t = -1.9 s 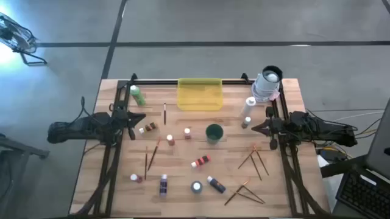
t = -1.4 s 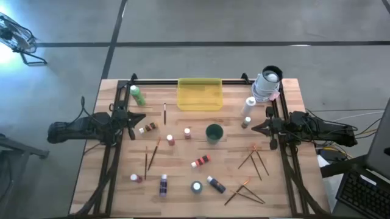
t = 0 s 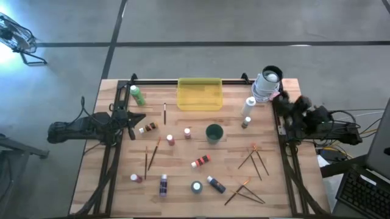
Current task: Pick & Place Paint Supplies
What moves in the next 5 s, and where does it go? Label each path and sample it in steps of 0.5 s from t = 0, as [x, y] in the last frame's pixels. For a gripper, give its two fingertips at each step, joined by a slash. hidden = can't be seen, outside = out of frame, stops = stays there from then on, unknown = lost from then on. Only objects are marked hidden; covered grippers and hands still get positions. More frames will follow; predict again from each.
robot's right gripper: [273, 96]/[273, 96] [306, 65]/[306, 65] [265, 80]/[265, 80] [267, 99]/[267, 99] [261, 110]/[264, 102] [260, 110]/[266, 98] [260, 116]/[265, 106] [260, 115]/[264, 106] [260, 115]/[264, 106] [260, 115]/[264, 106] [259, 117]/[262, 108]

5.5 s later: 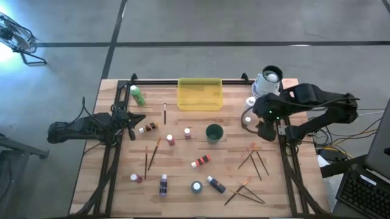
robot's right gripper: [256, 127]/[258, 119] [261, 132]/[264, 122] [264, 137]/[263, 127] [261, 145]/[260, 137] [261, 147]/[260, 140] [261, 149]/[260, 143] [257, 150]/[257, 145] stops

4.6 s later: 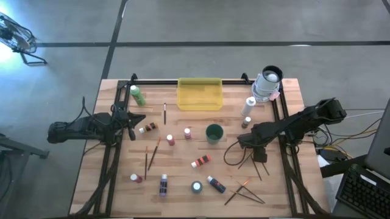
thin dark paintbrush: [247, 159] [247, 158] [246, 156] [245, 152] [244, 149] [245, 143] [252, 133] [257, 125] [254, 125] [252, 123] [245, 122]
robot's right gripper: [257, 150]/[257, 144] [257, 149]/[257, 146] [258, 148]/[258, 148] [259, 147]/[259, 147] [261, 142]/[261, 142] [261, 140]/[261, 140] [258, 130]/[258, 130] [258, 124]/[258, 124] [257, 123]/[257, 123] [255, 122]/[255, 122] [246, 121]/[246, 121]

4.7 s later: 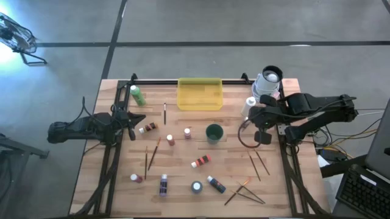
thin dark paintbrush: [250, 122] [242, 122] [233, 121] [224, 120] [222, 123] [220, 126] [219, 129] [217, 130] [215, 131] stops
robot's right gripper: [252, 122]/[252, 122] [240, 121]/[241, 121] [229, 120]/[229, 120] [221, 119]/[221, 119] [219, 122]/[219, 121] [219, 127]/[219, 127] [220, 128]/[220, 128] [220, 128]/[220, 126] [228, 128]/[229, 122] [246, 133]/[248, 129] [253, 141]/[259, 137]

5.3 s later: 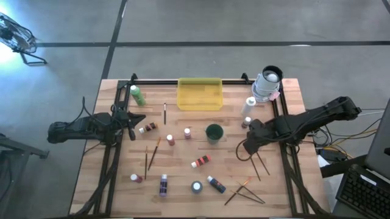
orange-tipped paintbrush: [261, 161] [261, 161] [261, 161] [261, 161] [260, 157] [258, 153] [254, 145] [238, 121] [224, 114] [213, 120] [212, 126]
robot's right gripper: [250, 144]/[257, 139] [249, 146]/[256, 141] [249, 146]/[255, 143] [249, 146]/[255, 144] [252, 145]/[254, 144] [253, 144]/[253, 144] [246, 130]/[246, 130] [234, 108]/[234, 108] [221, 102]/[221, 102] [207, 112]/[207, 112] [209, 119]/[209, 119]

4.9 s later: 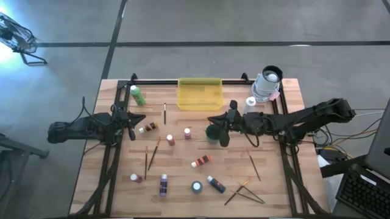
robot's right gripper: [208, 118]/[208, 118] [209, 120]/[209, 120] [210, 121]/[210, 121] [206, 126]/[206, 126] [208, 127]/[208, 127] [208, 126]/[208, 126] [208, 127]/[209, 124] [213, 120]/[214, 115] [224, 111]/[225, 107] [233, 122]/[234, 121] [238, 145]/[239, 144]

